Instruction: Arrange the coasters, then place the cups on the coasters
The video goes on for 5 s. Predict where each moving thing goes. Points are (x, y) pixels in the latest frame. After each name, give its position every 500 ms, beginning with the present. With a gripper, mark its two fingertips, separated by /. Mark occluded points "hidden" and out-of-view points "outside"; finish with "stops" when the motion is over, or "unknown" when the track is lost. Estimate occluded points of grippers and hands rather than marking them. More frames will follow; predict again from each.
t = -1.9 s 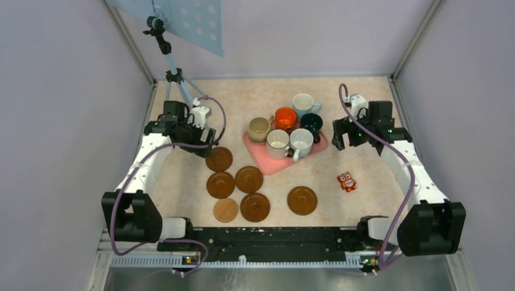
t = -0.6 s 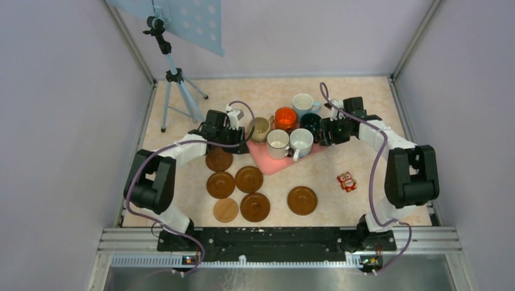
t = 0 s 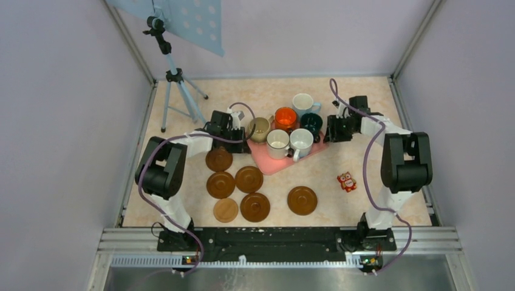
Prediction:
pink tray: (286, 142) (292, 137) (294, 130) stops
beige mug: (259, 129) (265, 121) (270, 110) stops
orange mug: (286, 119) (293, 114) (297, 109) stops
light blue mug: (304, 105) (313, 103) (319, 101) stops
cream mug with dark rim: (278, 143) (281, 137) (281, 128) stops
dark brown wooden coaster: (302, 200) (302, 200) (302, 200) (302, 200) (302, 200) (302, 200) (302, 200) (303, 198) (316, 191) (337, 182) (342, 180)
red owl figure: (347, 182) (347, 182) (347, 182) (347, 182) (347, 182) (347, 182) (347, 182) (347, 182) (351, 181) (359, 181) (363, 180)
robot's left gripper: (248, 151)/(252, 151) (254, 138)/(255, 138) (256, 125)/(257, 125) (252, 120)/(261, 122) (236, 124)/(248, 127) (226, 148)/(236, 165) (226, 163)/(233, 183) (222, 164)/(230, 185) (224, 165)/(230, 186) (233, 167)/(238, 185) (246, 165)/(249, 178)
robot's right gripper: (324, 142)/(331, 141) (324, 141)/(330, 141) (327, 137)/(328, 137) (322, 132)/(330, 134) (333, 125)/(343, 125) (308, 166)/(318, 154) (302, 192)/(307, 177) (299, 197)/(303, 182) (317, 184)/(320, 175) (342, 179)/(347, 171) (345, 176)/(350, 169)

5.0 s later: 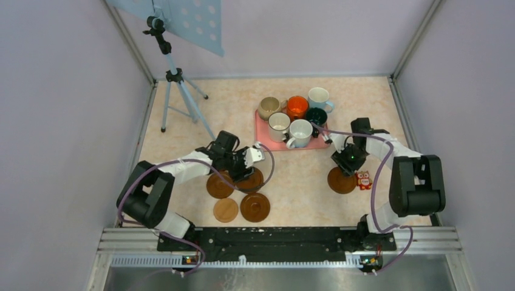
dark brown wooden coaster: (342, 180) (340, 174) (341, 171) (349, 169) (354, 169) (356, 168) stops
dark brown wooden coaster: (249, 179) (264, 176) (292, 174) (310, 169) (322, 167) stops
dark brown wooden coaster: (219, 159) (219, 159) (219, 159) (219, 159) (219, 159) (219, 159) (219, 159) (219, 159) (219, 159) (221, 160) (237, 164)
dark brown wooden coaster: (220, 185) (220, 185) (220, 185) (220, 185) (220, 185) (220, 185) (220, 185) (220, 185) (220, 185) (222, 185) (236, 190)
robot's left gripper: (247, 167)/(250, 179) (265, 164)/(267, 172) (293, 162)/(294, 169) (310, 156)/(312, 164) (321, 153)/(323, 161) (319, 153)/(322, 161) (316, 151)/(321, 165) (299, 144)/(305, 164) (227, 153)/(232, 171) (218, 161)/(219, 178) (232, 165)/(232, 178)
robot's right gripper: (345, 175)/(350, 169) (342, 170)/(348, 165) (344, 168)/(350, 163) (352, 166)/(358, 161) (359, 166)/(365, 162) (360, 165)/(367, 161) (361, 161)/(370, 156) (357, 157)/(368, 149) (344, 156)/(355, 147) (343, 158)/(355, 149) (344, 162)/(355, 154)

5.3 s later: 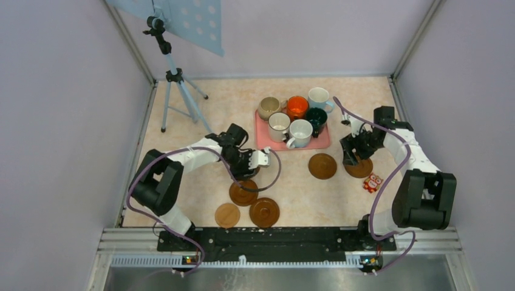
dark brown wooden coaster: (245, 166) (274, 168) (276, 168) (276, 168) (276, 168) (276, 168) (277, 169) (282, 171) (286, 172) stops
dark brown wooden coaster: (244, 192) (269, 194) (270, 195) (270, 195) (270, 195) (268, 194) (258, 190) (246, 184) (247, 181) stops
dark brown wooden coaster: (264, 212) (293, 212) stops
robot's left gripper: (248, 171)/(247, 181) (276, 173)/(274, 183) (263, 174)/(263, 189) (257, 178)/(260, 190) (269, 186)/(269, 193) (269, 188)/(268, 195) (258, 184)/(257, 190) (247, 172)/(247, 179) (246, 165)/(248, 177) (236, 168)/(239, 189) (238, 175)/(238, 195)
robot's right gripper: (344, 163)/(355, 155) (342, 162)/(353, 155) (316, 155)/(321, 149) (291, 163)/(293, 160) (278, 165)/(279, 164) (274, 169)/(275, 168) (278, 170)/(278, 169) (285, 172)/(285, 171) (287, 173)/(290, 167) (286, 182)/(291, 169) (287, 186)/(290, 173)

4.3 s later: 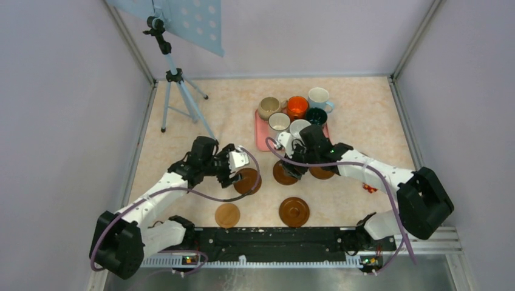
dark brown wooden coaster: (247, 181) (248, 180) (249, 179) (253, 172) stops
dark brown wooden coaster: (294, 212) (294, 212) (294, 212) (294, 212) (294, 212) (294, 212) (294, 212) (294, 212) (271, 208) (249, 198) (229, 185)
light wooden coaster: (228, 215) (228, 215) (228, 215) (228, 215) (228, 215) (228, 215) (228, 215) (228, 215) (228, 215) (222, 215) (215, 215)
robot's left gripper: (237, 160)/(242, 179) (237, 176)/(238, 195) (239, 172)/(240, 190) (243, 168)/(244, 182) (242, 164)/(244, 179) (253, 160)/(253, 181) (299, 185)/(294, 204) (302, 198)/(297, 214) (279, 197)/(277, 206) (245, 188)/(245, 196) (222, 177)/(224, 184)
robot's right gripper: (285, 173)/(289, 161) (287, 185)/(290, 172) (287, 184)/(290, 172) (285, 180)/(287, 171) (283, 179)/(285, 170) (285, 167)/(291, 153) (300, 130)/(314, 121) (310, 122)/(325, 116) stops

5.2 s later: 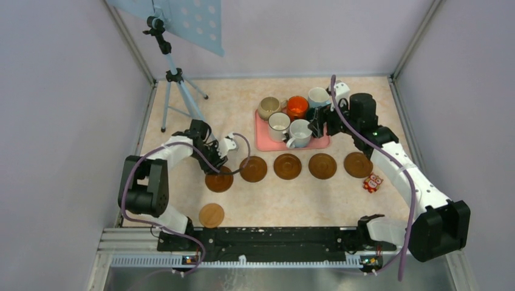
light wooden coaster: (212, 215) (212, 215) (212, 215) (212, 215) (206, 213) (194, 203) (179, 178) (179, 173) stops
robot's left gripper: (216, 168)/(218, 174) (209, 159)/(214, 169) (207, 168)/(211, 182) (210, 197)/(211, 209) (205, 202)/(206, 209) (183, 192)/(186, 198) (169, 166)/(173, 171) (172, 162)/(176, 167) (177, 164)/(182, 169) (181, 166)/(188, 172) (166, 170)/(178, 175)

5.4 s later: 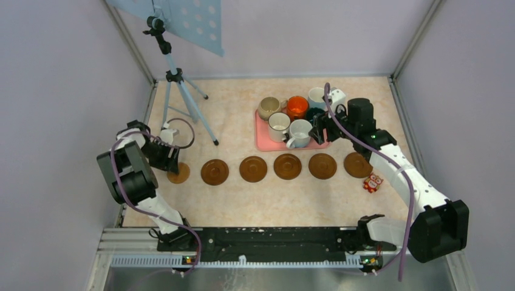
robot's left gripper: (167, 169)/(179, 173) (172, 170)/(182, 173) (167, 139)/(183, 146) (184, 113)/(203, 125) (179, 119)/(200, 125) (178, 122)/(199, 128) stops
robot's right gripper: (310, 132)/(323, 125) (309, 132)/(322, 125) (308, 133)/(322, 125) (314, 133)/(331, 128) (318, 139)/(329, 136) (316, 133)/(324, 131) (320, 130)/(326, 129) (319, 134)/(325, 133) (321, 135)/(323, 134) (323, 138)/(325, 137) (321, 139)/(326, 137)

